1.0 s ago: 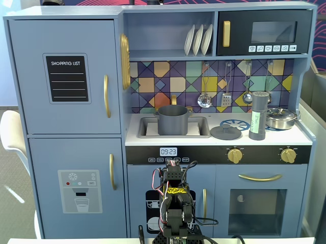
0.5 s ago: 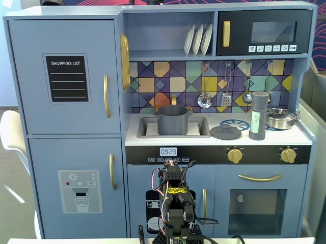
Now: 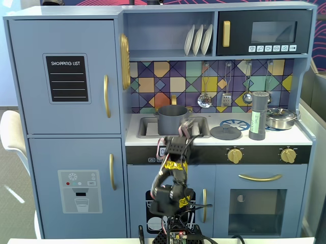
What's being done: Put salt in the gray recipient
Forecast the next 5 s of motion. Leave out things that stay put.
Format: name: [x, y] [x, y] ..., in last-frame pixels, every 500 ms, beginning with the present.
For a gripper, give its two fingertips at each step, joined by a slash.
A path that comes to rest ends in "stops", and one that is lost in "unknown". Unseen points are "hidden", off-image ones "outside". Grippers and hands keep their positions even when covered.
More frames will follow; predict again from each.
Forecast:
gray salt shaker: [259, 116] [259, 116] [259, 116] [259, 116] [261, 115] [233, 101] [188, 86] [164, 75] [160, 79] [161, 83] [162, 82]
black robot gripper: [190, 151]/[197, 154] [233, 126]/[246, 129] [250, 116]/[268, 119] [256, 114]/[273, 118] [258, 112]/[273, 115] [232, 95]/[239, 105] [191, 80]/[186, 92] [170, 70]/[157, 80] [167, 76]/[152, 83] [168, 81]/[153, 88] [168, 78]/[154, 87]

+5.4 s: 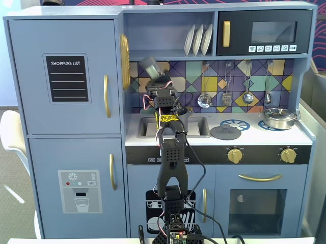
gray salt shaker: [162, 80] [185, 84] [207, 87] [230, 99] [252, 112] [257, 115] [259, 116] stops
black robot gripper: [168, 77]/[154, 86] [188, 79]/[182, 91] [209, 81]/[210, 96] [229, 93]/[236, 104] [249, 108]/[263, 112] [252, 114]/[268, 118] [250, 117]/[267, 122] [249, 120]/[267, 127] [186, 150]/[194, 152] [172, 186]/[177, 186] [173, 187]/[177, 187]

